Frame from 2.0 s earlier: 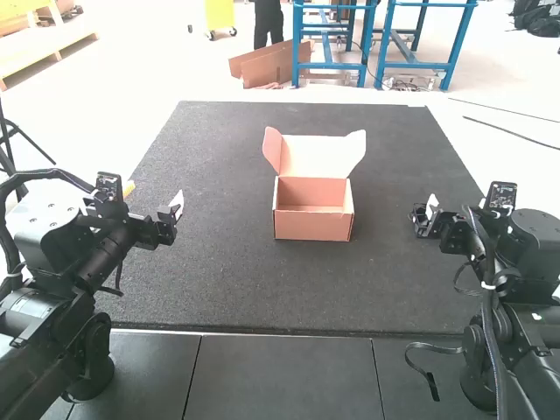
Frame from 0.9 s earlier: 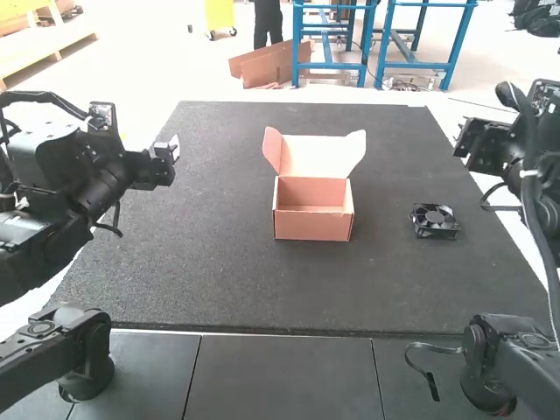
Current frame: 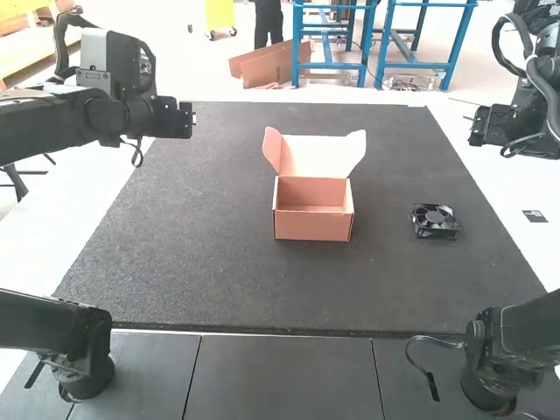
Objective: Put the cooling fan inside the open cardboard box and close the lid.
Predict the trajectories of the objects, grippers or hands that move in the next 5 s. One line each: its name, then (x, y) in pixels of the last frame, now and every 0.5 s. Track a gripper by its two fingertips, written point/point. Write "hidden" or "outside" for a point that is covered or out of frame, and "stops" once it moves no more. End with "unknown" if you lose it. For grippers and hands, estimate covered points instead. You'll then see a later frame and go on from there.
black cooling fan: (435, 221) (435, 221) (435, 221) (435, 221) (435, 221) (435, 221) (436, 222) (439, 221) (436, 203) (400, 142) (324, 132)
robot's left gripper: (144, 118)/(189, 118) (143, 118)/(188, 119) (147, 118)/(192, 119) (147, 117)/(192, 118) (147, 117)/(192, 118) (147, 117)/(192, 118) (147, 117)/(192, 118) (147, 118)/(192, 119) (147, 117)/(192, 117) (149, 131)/(193, 132) (149, 131)/(193, 132)
robot's right gripper: (475, 143)/(524, 149) (473, 184)/(518, 190) (464, 203)/(506, 208) (459, 209)/(498, 214) (453, 211)/(491, 217) (451, 218)/(488, 224) (452, 223)/(485, 229) (457, 225)/(457, 225) (465, 206)/(465, 206) (421, 139)/(421, 139) (348, 136)/(348, 136)

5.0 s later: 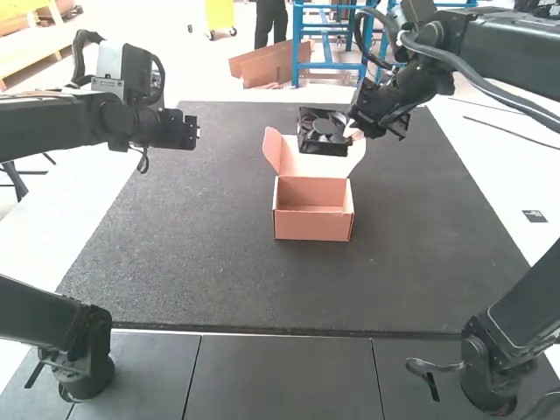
black cooling fan: (324, 132) (313, 163) (312, 186) (308, 205) (306, 213) stops
robot's left gripper: (149, 131)/(193, 132) (144, 123)/(190, 123) (144, 123)/(190, 122) (144, 124)/(190, 123) (149, 121)/(193, 120) (170, 116)/(211, 116) (191, 123)/(229, 124) (201, 129)/(237, 130) (225, 129)/(260, 129) (231, 133)/(265, 132) (238, 137)/(272, 134)
robot's right gripper: (348, 136)/(348, 136) (334, 164)/(334, 164) (332, 186)/(332, 186) (319, 200)/(333, 205) (302, 144)/(334, 158) (344, 122)/(379, 130) (351, 122)/(384, 129) (341, 126)/(372, 133) (339, 123)/(370, 131) (345, 123)/(373, 133) (350, 130)/(365, 135)

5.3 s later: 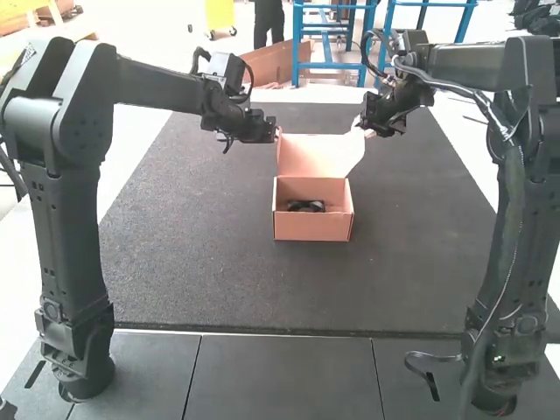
robot's left gripper: (241, 138)/(275, 136) (241, 141)/(274, 138) (244, 145)/(278, 143) (246, 148)/(280, 146) (244, 137)/(279, 134) (245, 152)/(281, 150) (243, 152)/(278, 150) (239, 156)/(275, 155) (234, 166)/(271, 165) (229, 118)/(268, 117) (262, 124)/(299, 126)
robot's right gripper: (353, 131)/(362, 134) (357, 130)/(360, 131) (355, 131)/(355, 131) (354, 132)/(354, 132) (354, 139)/(354, 139) (358, 147)/(358, 147) (350, 161)/(350, 161) (349, 178)/(349, 178) (354, 194)/(354, 194) (350, 154)/(386, 158) (397, 143)/(437, 147)

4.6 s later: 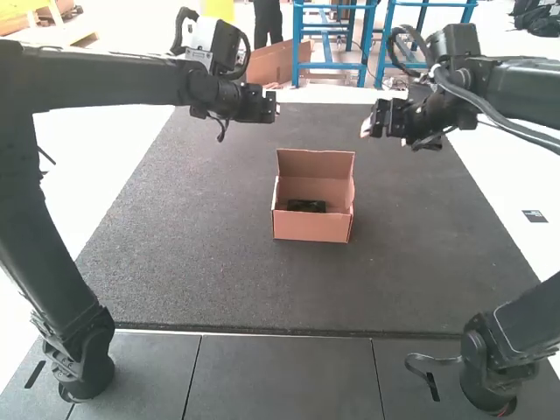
cardboard box with lid: (313, 196) (313, 196) (313, 199) (312, 208) stops
robot's left gripper: (236, 111)/(275, 110) (263, 128)/(300, 130) (278, 149)/(314, 155) (277, 176)/(312, 185) (276, 183)/(311, 192) (274, 132)/(313, 137) (227, 74)/(271, 72) (157, 92)/(204, 87) (147, 147)/(192, 146) (129, 172)/(174, 169) (90, 193)/(140, 183)
robot's right gripper: (366, 133)/(404, 139) (398, 145)/(438, 149) (402, 151)/(442, 155) (401, 156)/(441, 159) (400, 157)/(439, 160) (398, 148)/(436, 151) (410, 99)/(452, 101) (429, 125)/(475, 128) (436, 155)/(485, 157) (433, 181)/(482, 182) (428, 197)/(475, 198)

